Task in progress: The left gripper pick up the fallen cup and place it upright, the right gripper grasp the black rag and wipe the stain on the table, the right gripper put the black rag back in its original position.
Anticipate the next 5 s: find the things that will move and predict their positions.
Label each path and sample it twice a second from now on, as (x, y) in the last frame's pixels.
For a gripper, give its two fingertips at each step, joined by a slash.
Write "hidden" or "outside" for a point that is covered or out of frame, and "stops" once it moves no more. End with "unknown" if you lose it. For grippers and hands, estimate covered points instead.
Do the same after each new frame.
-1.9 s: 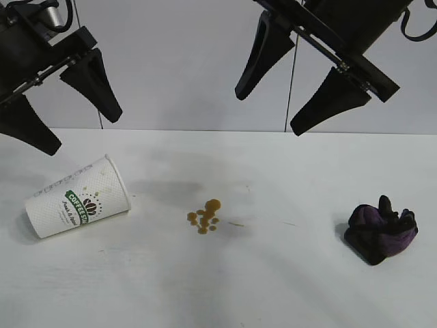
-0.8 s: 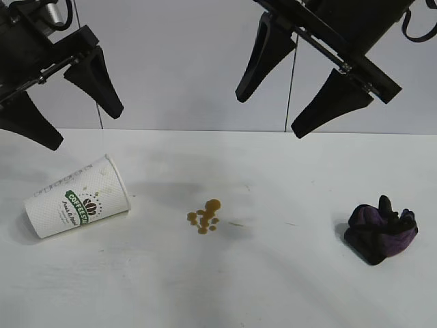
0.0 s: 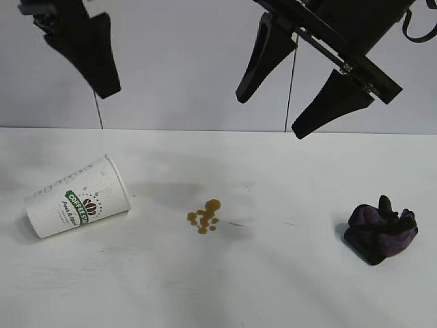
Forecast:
white paper coffee cup: (81, 198) (81, 198) (81, 198) (74, 200) (71, 198) (70, 180) (76, 94) (88, 76) (98, 106) (107, 136) (96, 147)
robot's left gripper: (93, 77)/(103, 94) (100, 129)/(104, 159) (108, 162)/(113, 192) (102, 175)/(106, 206) (93, 181)/(100, 211) (91, 183)/(97, 206) (94, 67)/(110, 86) (90, 54)/(111, 67) (74, 112)/(99, 126) (113, 113)/(130, 124) (98, 132)/(110, 143)

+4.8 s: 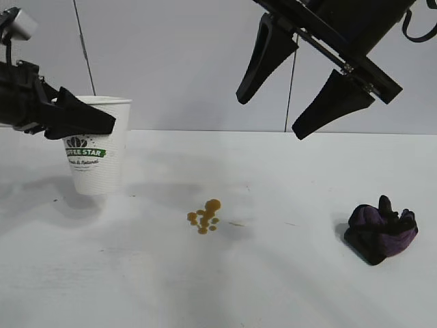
white paper coffee cup: (96, 143) (96, 153) (96, 158) (98, 161) (107, 173) (103, 175) stops
robot's left gripper: (101, 122)/(113, 131) (104, 138)/(113, 153) (102, 139)/(111, 157) (111, 135)/(117, 155) (119, 153)/(122, 175) (111, 157)/(116, 185) (97, 178)/(104, 204) (38, 157)/(48, 184) outside outside outside
robot's right gripper: (249, 110)/(284, 131) (249, 108)/(284, 129) (248, 105)/(282, 125) stops

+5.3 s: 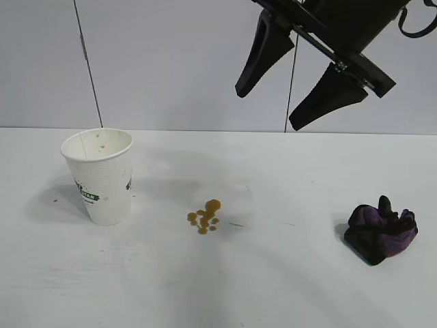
black and purple rag: (381, 231) (381, 231) (381, 231) (381, 231) (381, 231) (381, 231) (381, 233) (329, 212) (255, 181) (212, 207) (199, 210)
robot's right gripper: (248, 103)/(282, 122) (248, 103)/(282, 122) (254, 108)/(288, 124) (341, 150)/(377, 148) (347, 218)/(383, 213) (374, 225)/(410, 219) (371, 244)/(404, 240) (352, 208)/(358, 208) (270, 166)/(275, 167) (209, 205)/(215, 206) (200, 215)/(205, 215)

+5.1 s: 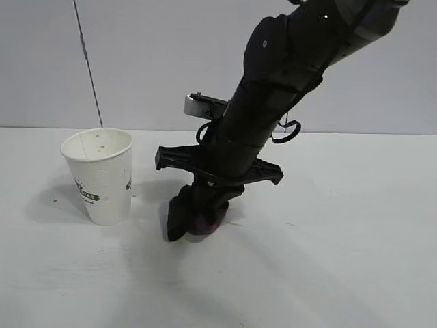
black and purple rag: (197, 210) (206, 207) (255, 197) (228, 219) (212, 207) (222, 208) (276, 214) stops
robot's right gripper: (197, 210)/(202, 210) (204, 212)/(209, 212) (257, 204)/(262, 204) (209, 239)/(214, 238) (213, 197)/(218, 197) (218, 221)/(223, 221) (274, 210)/(279, 208) (263, 211)/(288, 204) (325, 150)/(355, 145) outside outside

